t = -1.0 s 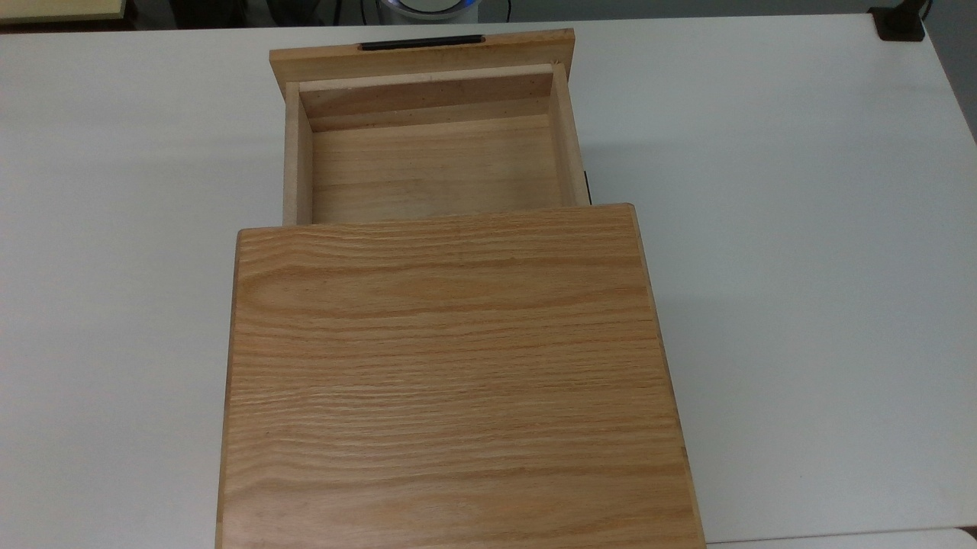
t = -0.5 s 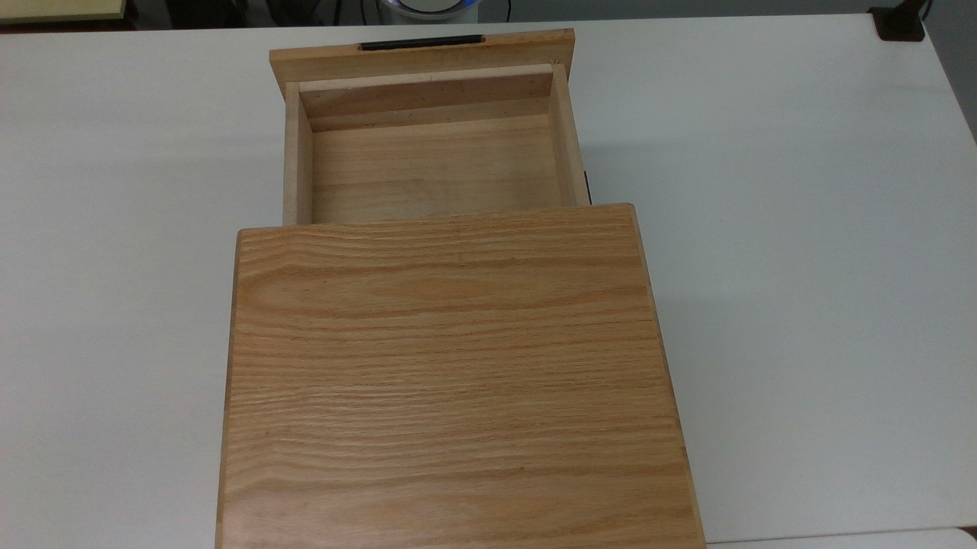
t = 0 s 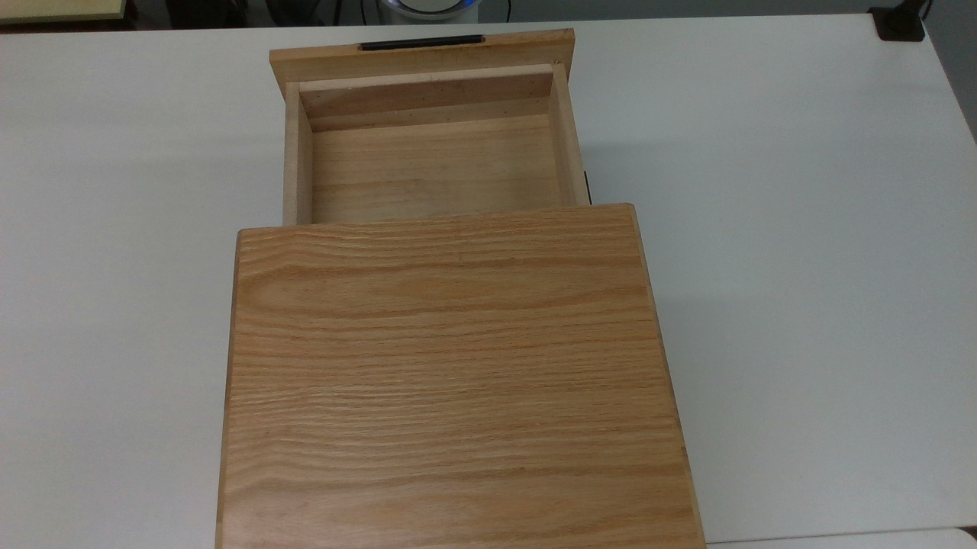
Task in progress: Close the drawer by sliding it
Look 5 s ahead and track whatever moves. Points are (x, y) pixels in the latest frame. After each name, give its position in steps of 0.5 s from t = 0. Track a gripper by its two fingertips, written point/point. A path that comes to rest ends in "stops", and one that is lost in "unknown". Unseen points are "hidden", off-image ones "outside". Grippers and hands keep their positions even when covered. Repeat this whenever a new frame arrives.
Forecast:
wooden drawer with black handle: (435, 157) (435, 157) (435, 157) (435, 157) (435, 157) (435, 157) (435, 164) (437, 191) (443, 279) (447, 338) (447, 355)
black two-finger gripper: outside outside outside outside outside outside outside (448, 83)/(459, 83) (455, 163)/(466, 161) (454, 218)/(465, 216) (444, 231)/(456, 229)

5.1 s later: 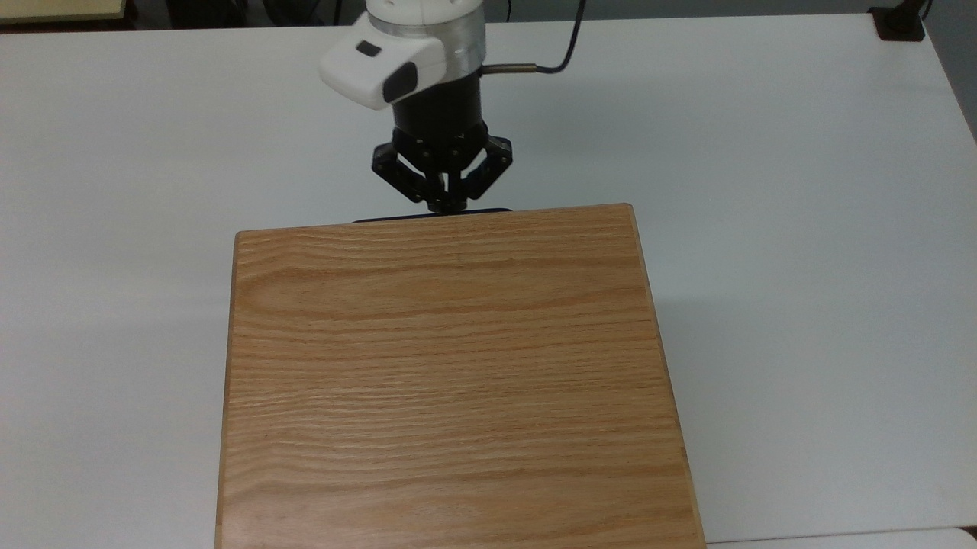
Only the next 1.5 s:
black two-finger gripper: (443, 233)/(455, 232) (394, 112)/(414, 110) (335, 60)/(413, 60) (313, 41)/(408, 43)

